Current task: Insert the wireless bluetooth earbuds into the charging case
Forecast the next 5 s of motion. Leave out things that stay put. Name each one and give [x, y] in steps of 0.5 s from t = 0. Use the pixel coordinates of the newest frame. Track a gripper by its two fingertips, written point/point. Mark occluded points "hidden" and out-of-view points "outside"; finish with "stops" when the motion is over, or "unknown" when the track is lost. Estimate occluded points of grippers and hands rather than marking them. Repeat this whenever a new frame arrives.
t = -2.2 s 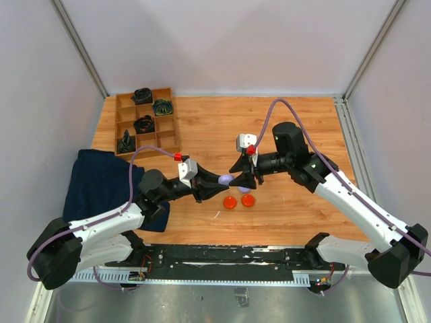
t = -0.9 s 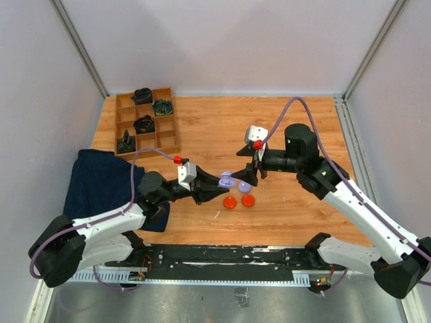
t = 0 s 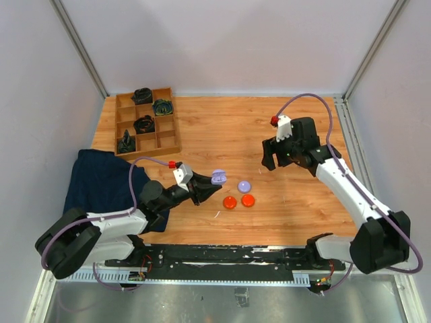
purple earbud: hidden hidden hidden hidden [281, 163] [281, 163] [281, 163] [281, 164] [279, 164] hidden [236, 162]
robot's right gripper: [263, 162]/[278, 155] [271, 168]/[287, 166] [270, 167]/[285, 166] [266, 164]/[280, 164] [270, 158]/[283, 156] [276, 160]/[285, 159] [278, 163]/[284, 162] [280, 163]/[283, 162] [272, 155]/[275, 154] [254, 153]/[257, 151] [235, 163]/[238, 160]

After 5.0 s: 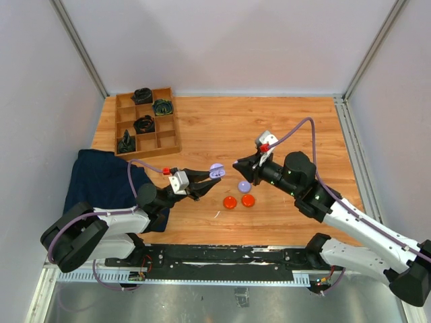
purple earbud: [236, 162] [222, 170] [219, 171] [217, 173] [217, 173] [215, 173] stops
robot's right gripper: [234, 164]/[236, 161] [221, 168]/[224, 164] [219, 171]/[221, 167] [217, 172]/[219, 168] [216, 175]/[222, 166] [223, 174]/[235, 158] [253, 163]/[270, 151] [278, 155]/[297, 154] [284, 152]/[301, 155] [286, 158]/[302, 161] [287, 164]/[302, 167]

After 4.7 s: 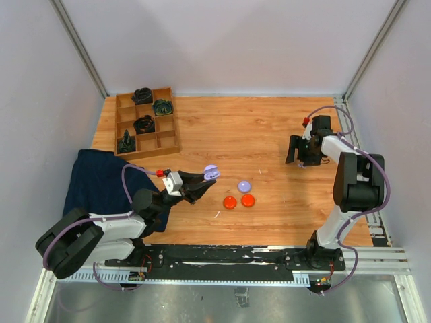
purple earbud: [301, 166] [300, 167] [300, 168] [299, 168] [299, 168] hidden hidden hidden hidden [215, 166] [215, 166]
robot's right gripper: [287, 162]/[303, 165] [287, 166]/[301, 168] [291, 168]/[302, 170] [296, 166]/[302, 167] [297, 166]/[301, 166] [295, 166]/[298, 166] [277, 151]/[280, 150] [253, 149]/[256, 147] [230, 156]/[232, 153] [215, 165]/[217, 162] [212, 167]/[214, 164]

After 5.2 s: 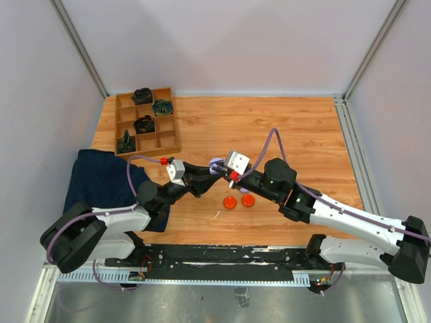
purple charging case: [216, 166] [216, 166] [216, 165] [218, 166] [217, 167] [217, 168] [218, 170] [219, 173] [221, 177] stops
purple earbud: hidden hidden hidden [218, 169] [217, 170] [217, 170] [218, 172] hidden [222, 180] [222, 180] hidden
purple earbud: [215, 166] [215, 167] [215, 167] [215, 168] [215, 169] [215, 170] [216, 172] [217, 175] [219, 179] [220, 180] hidden
robot's left gripper: [219, 169]/[222, 173] [219, 169]/[222, 173] [219, 168]/[221, 173] [220, 169]/[222, 174] [219, 170]/[222, 175] [219, 171]/[221, 175] [219, 172]/[222, 177] [220, 175]/[222, 180] [223, 181]/[224, 187] stops
robot's right gripper: [212, 167]/[214, 164] [213, 168]/[215, 164] [212, 171]/[216, 164] [216, 174]/[224, 158] [223, 167]/[235, 150] [221, 170]/[233, 152] [216, 173]/[227, 153] [216, 173]/[227, 150] [222, 190]/[225, 165] [222, 196]/[222, 172] [225, 194]/[227, 170]

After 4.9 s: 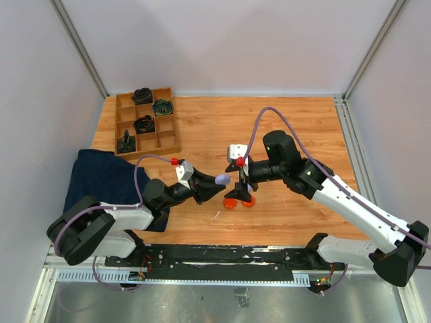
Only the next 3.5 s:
purple charging case: [222, 180] [222, 180] [225, 183] [228, 185] stops
robot's left gripper: [224, 181]/[225, 185] [221, 181]/[224, 183] [222, 189]/[226, 189] [225, 192]/[230, 191] [221, 192]/[232, 191] [191, 177]/[210, 173] [148, 162]/[169, 157] [118, 160]/[141, 156]
robot's right gripper: [225, 196]/[225, 172] [239, 187]/[250, 166] [252, 184]/[268, 166] [254, 184]/[271, 167] [254, 185]/[271, 167] [259, 182]/[280, 168] [291, 164]/[320, 164] [319, 160]/[352, 163]

